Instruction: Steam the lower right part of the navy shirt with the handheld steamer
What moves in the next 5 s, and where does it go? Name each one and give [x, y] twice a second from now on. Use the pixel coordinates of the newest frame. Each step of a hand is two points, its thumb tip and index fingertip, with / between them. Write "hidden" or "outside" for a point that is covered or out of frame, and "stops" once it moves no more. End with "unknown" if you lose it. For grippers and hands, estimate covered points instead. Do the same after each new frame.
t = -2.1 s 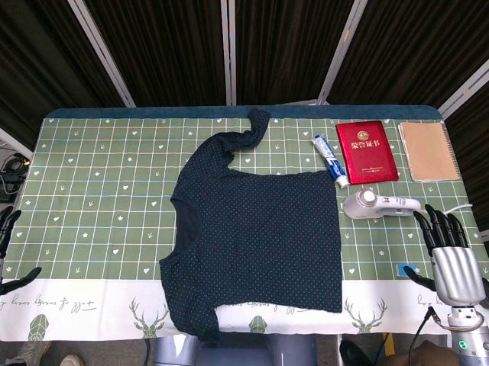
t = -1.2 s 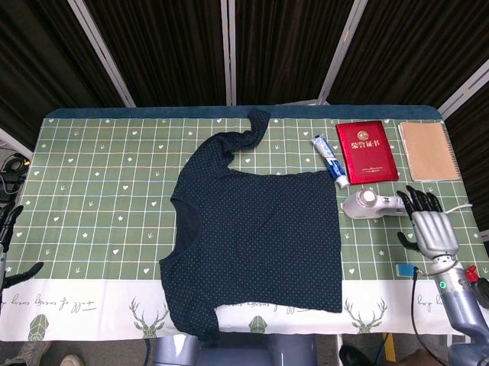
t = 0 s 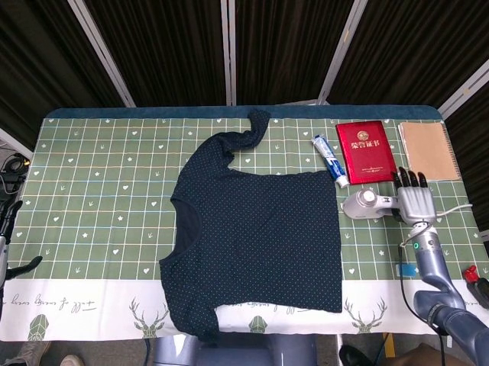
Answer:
white handheld steamer: [378, 205] [378, 205] [377, 203] [386, 196] [338, 212] [283, 257] [256, 273] [263, 270] [288, 257] [293, 257] [278, 271]
right hand: [394, 210]/[393, 172] [393, 208]/[390, 169] [391, 206]/[386, 187] [397, 201]/[392, 181] [358, 214]/[345, 192] [296, 249]/[280, 233] [265, 265]/[248, 249] [272, 262]/[255, 247] [298, 251]/[281, 236] [303, 252]/[286, 237] [287, 265]/[270, 249]

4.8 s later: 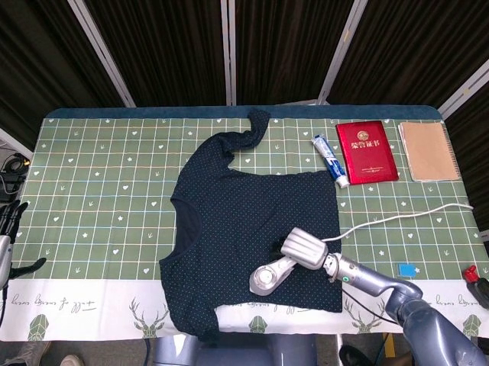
white handheld steamer: [281, 269] [272, 274] [304, 253] [310, 251] [294, 270] [304, 258] [308, 263] [310, 272] [315, 276] [339, 257] [356, 220]
right hand: [290, 263]/[274, 247] [282, 268]/[264, 251] [315, 248]/[298, 233] [321, 247]/[306, 232] [304, 265]/[287, 249] [316, 252]/[300, 237] [319, 258]/[303, 243] [320, 266]/[304, 251] [325, 270]/[309, 254] [350, 254]/[335, 237] [369, 223]/[357, 204]

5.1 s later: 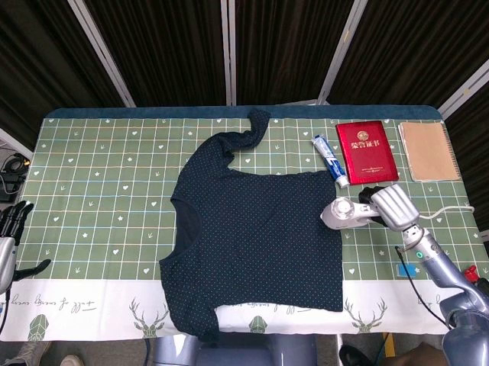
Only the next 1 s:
white handheld steamer: [359, 213] [380, 213] [383, 215]
right hand: [372, 217]/[361, 197] [390, 217]/[380, 192] [389, 225]/[376, 181]

